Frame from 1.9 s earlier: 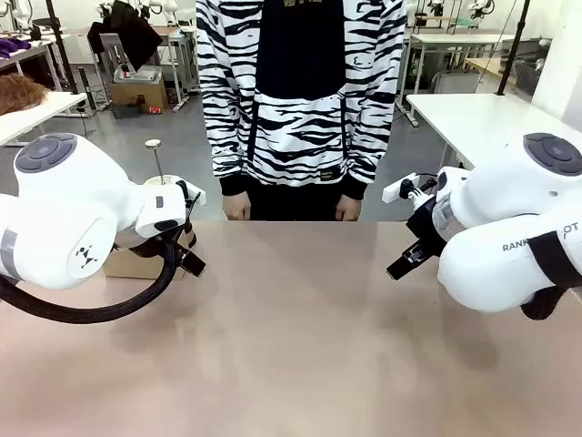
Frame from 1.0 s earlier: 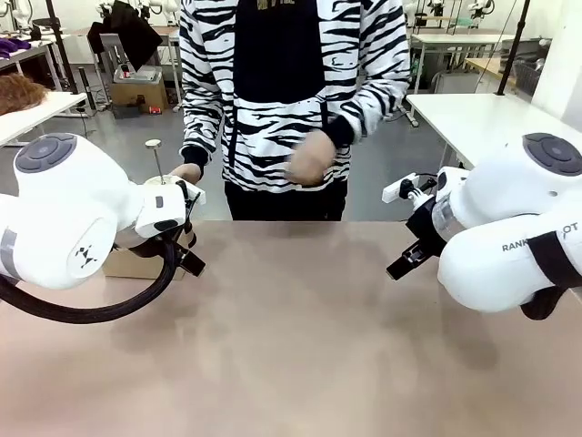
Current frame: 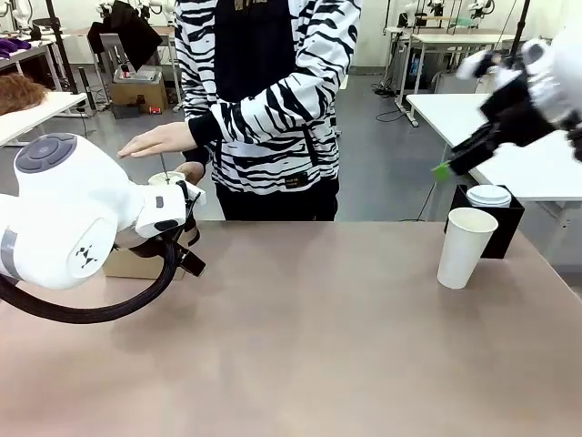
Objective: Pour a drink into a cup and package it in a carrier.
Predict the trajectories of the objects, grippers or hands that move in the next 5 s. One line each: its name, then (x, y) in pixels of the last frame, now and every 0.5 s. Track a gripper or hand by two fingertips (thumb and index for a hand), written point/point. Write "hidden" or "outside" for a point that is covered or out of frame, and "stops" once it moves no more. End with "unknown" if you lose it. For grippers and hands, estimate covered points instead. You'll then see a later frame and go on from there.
glass French press: (178, 206) (178, 206) (178, 206) (178, 206) (178, 206) (178, 206) (179, 206) (181, 206) (186, 160) (178, 119) (176, 126)
hand on the left: (176, 170)/(183, 185) (177, 169)/(184, 185) (177, 169)/(184, 185) (177, 169)/(184, 185) (177, 169)/(184, 185) (178, 171)/(184, 185) (179, 172)/(184, 186) (182, 173)/(186, 186) (183, 131)/(180, 145) (172, 87)/(167, 99) (170, 93)/(166, 106)
hand on the right: (139, 149)/(118, 155) (140, 154)/(118, 159) (141, 157)/(119, 162) (143, 161)/(121, 166) (146, 163)/(124, 168) (151, 172)/(131, 176) (157, 178)/(138, 183) (160, 175)/(141, 180) (168, 128)/(155, 133) (170, 74)/(153, 76) (168, 82)/(151, 83)
robot's right gripper: (454, 155)/(434, 174) (511, 162)/(508, 185) (502, 162)/(497, 184) (545, 195)/(541, 214) (506, 242)/(506, 262) (491, 246)/(492, 267) (486, 244)/(485, 263) (472, 238)/(470, 255) (453, 237)/(451, 254) (446, 236)/(445, 250) (446, 236)/(445, 249)

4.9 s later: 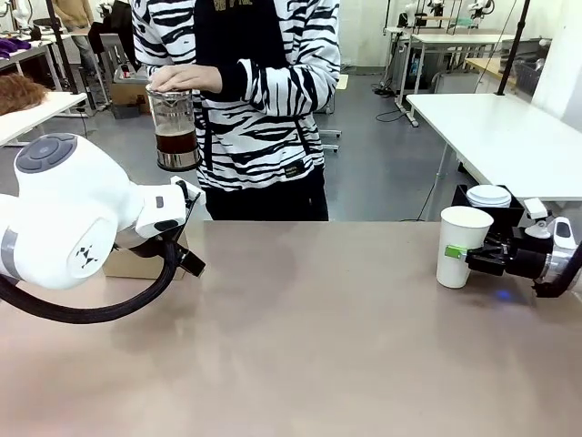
white paper cup: (462, 246) (448, 204) (396, 184) (341, 191) stops
glass French press: (174, 127) (185, 120) (210, 112) (240, 104) (253, 106) (284, 117) (300, 138) (304, 147) stops
hand on the left: (168, 94)/(164, 106) (179, 89)/(174, 102) (200, 80)/(195, 94) (225, 73)/(223, 87) (238, 75)/(236, 89) (271, 86)/(269, 100) (297, 104)/(293, 118) (312, 115)/(305, 127) (318, 117)/(310, 128) (324, 118)/(316, 128) (327, 118)/(319, 128)
hand on the right: (166, 83)/(149, 86) (176, 76)/(159, 75) (205, 69)/(187, 63) (246, 63)/(230, 53) (261, 66)/(246, 55) (287, 74)/(276, 69) (303, 93)/(312, 102) (312, 105)/(331, 121) (316, 110)/(336, 128) (320, 112)/(340, 133) (323, 114)/(343, 134)
robot's right gripper: (446, 236)/(445, 250) (447, 198)/(444, 209) (369, 167)/(362, 174) (334, 184)/(325, 190) stops

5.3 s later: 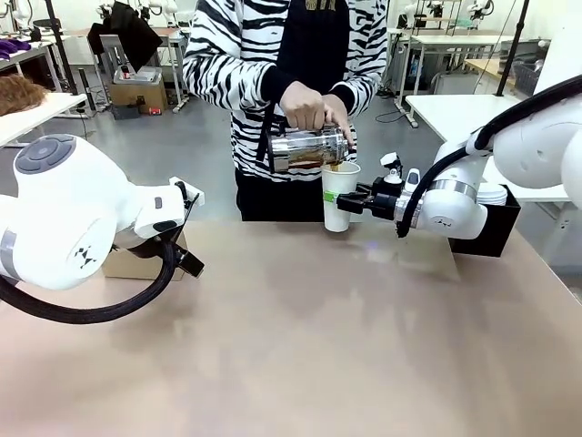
glass French press: (308, 148) (305, 157) (256, 174) (196, 193) (160, 205) stops
white plastic lid: (486, 191) (486, 191) (486, 191) (486, 191) (486, 191) (486, 191) (486, 191) (486, 191) (479, 154) (417, 125) (342, 166)
hand on the left: (329, 118)/(321, 128) (297, 128)/(295, 143) (249, 142)/(250, 157) (197, 157)/(200, 170) (170, 172)/(171, 183) (181, 186)/(175, 193) (217, 217)/(209, 224) (266, 214)/(263, 221) (309, 214)/(316, 222) (320, 222)/(328, 232) (328, 222)/(327, 231)
hand on the right: (325, 115)/(344, 135) (313, 117)/(327, 128) (259, 132)/(264, 139) (196, 150)/(190, 155) (201, 163)/(192, 169) (306, 171)/(309, 179) (369, 165)/(378, 170) (453, 172)/(469, 175) (472, 153)/(487, 158) (406, 119)/(422, 127) (327, 163)/(341, 176)

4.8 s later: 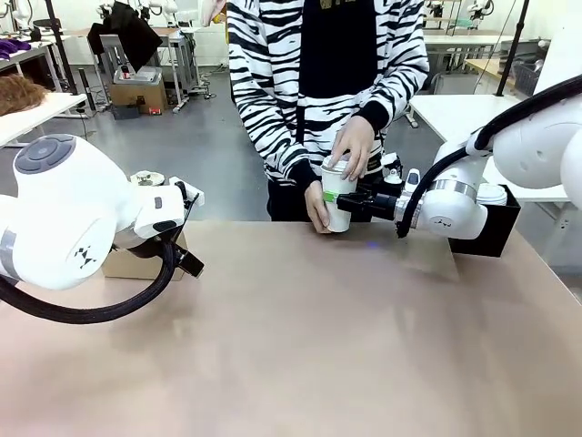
white paper cup: (339, 195) (339, 195) (339, 195) (340, 195) (340, 196) (341, 193) (346, 180) (371, 130) (390, 102) stops
glass French press: (159, 207) (159, 207) (159, 207) (159, 207) (159, 207) (161, 205) (179, 199) (264, 177) (362, 153) (433, 139) hidden
white plastic lid: (341, 165) (343, 167) (343, 168) (344, 168) (345, 169) (345, 166) (350, 152) (376, 90) (395, 54) stops
hand on the left: (326, 223)/(329, 231) (331, 219)/(323, 229) (295, 218)/(287, 226) (259, 218)/(251, 223) (223, 217)/(215, 220) (190, 191)/(189, 199) (180, 167)/(184, 179) (259, 148)/(258, 162) (352, 133)/(347, 146) (422, 117)/(417, 127) (427, 91)/(422, 101)
hand on the right: (330, 165)/(345, 177) (323, 161)/(335, 176) (333, 169)/(342, 181) (343, 176)/(349, 187) (354, 184)/(356, 193) (359, 183)/(362, 193) (364, 182)/(366, 191) (368, 178)/(367, 187) (371, 176)/(368, 185) outside outside
robot's right gripper: (334, 188)/(324, 195) (334, 188)/(325, 195) (334, 190)/(325, 197) (334, 190)/(325, 197) (334, 190)/(325, 197) (334, 190)/(325, 197) (335, 177)/(325, 184) (349, 119)/(336, 125) (385, 90)/(375, 95) (380, 101)/(370, 106) (381, 99)/(370, 104)

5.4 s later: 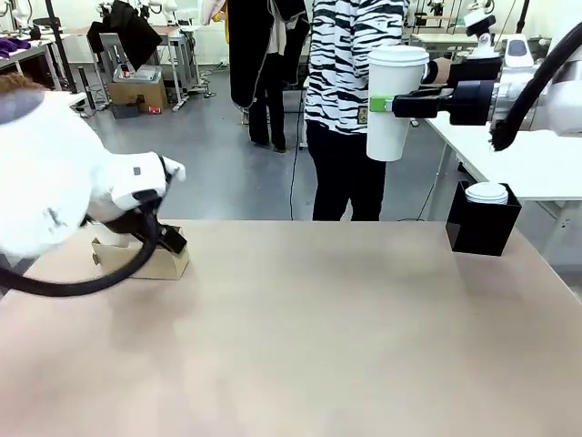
cardboard cup carrier: (139, 241) (139, 241) (139, 241) (139, 241) (139, 241) (139, 241) (139, 241) (139, 241) (158, 242) (189, 244) (220, 246)
white lidded paper cup: (111, 230) (111, 230) (111, 230) (111, 230) (111, 230) (111, 230) (111, 230) (111, 230) (129, 230) (158, 230) (188, 230)
hand on the left: (432, 70)/(426, 80) outside outside outside outside (366, 127)/(364, 135) (329, 128)/(327, 135) (291, 129)/(289, 135) (270, 138)/(268, 145) (259, 154)/(257, 160) (248, 169)/(246, 175)
hand on the right: outside outside outside outside outside outside outside (361, 127)/(363, 135) (359, 134)/(361, 142) (356, 145)/(359, 153) (353, 157)/(357, 165)
robot's left gripper: (183, 254)/(149, 237) (161, 175)/(115, 162) (149, 169)/(105, 163) (145, 177)/(102, 172) (146, 183)/(104, 177) (138, 190)/(114, 188) (127, 192)/(121, 192) (127, 194)/(126, 194) (128, 194)/(127, 194) (139, 168)/(139, 168) (204, 168)/(203, 168)

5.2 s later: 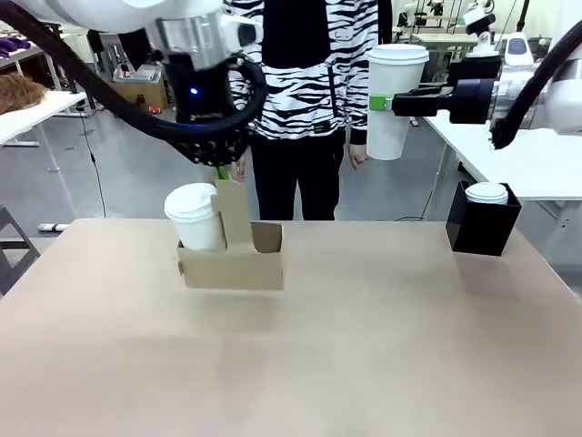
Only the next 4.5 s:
white paper cup: (394, 102) (394, 102) (394, 102) (394, 102) (383, 112) (365, 130) (347, 148) (345, 151) (338, 161) (318, 189)
white plastic lid: (398, 55) (398, 55) (398, 55) (398, 55) (387, 67) (367, 87) (348, 108) (346, 113) (341, 123) (323, 152)
cardboard cup carrier: (232, 247) (262, 274) (278, 292) stops
white lidded paper cup: (200, 230) (232, 259) (250, 279) stops
hand on the left: (244, 175)/(242, 181) (245, 197)/(243, 203) (254, 200)/(250, 208) (247, 211)/(241, 218) (244, 217)/(238, 223) (248, 217)/(241, 223) (252, 217)/(245, 223) (264, 213)/(256, 219) stops
hand on the right: (352, 161)/(356, 169) (351, 181)/(354, 188) (373, 208)/(373, 214) (365, 207)/(363, 214) (359, 205)/(357, 212) (360, 208)/(358, 215) (362, 211)/(360, 218) (369, 213)/(366, 218) (371, 215)/(368, 220) (378, 214)/(382, 219)
robot's left gripper: (225, 181)/(224, 181) (263, 214)/(262, 214) (283, 242)/(282, 242) (289, 247)/(288, 247) (308, 240)/(270, 239) (290, 218)/(250, 215) (212, 207)/(174, 183) (195, 213)/(166, 185) (183, 218)/(159, 191) (145, 242)/(139, 209)
robot's right gripper: (381, 97)/(370, 102) (381, 97)/(370, 102) (381, 97)/(370, 102) (381, 97)/(370, 102) (381, 97)/(370, 102) (379, 99)/(369, 105) (335, 144)/(336, 154) (329, 148)/(331, 160) (321, 156)/(326, 169) (300, 183)/(308, 199)

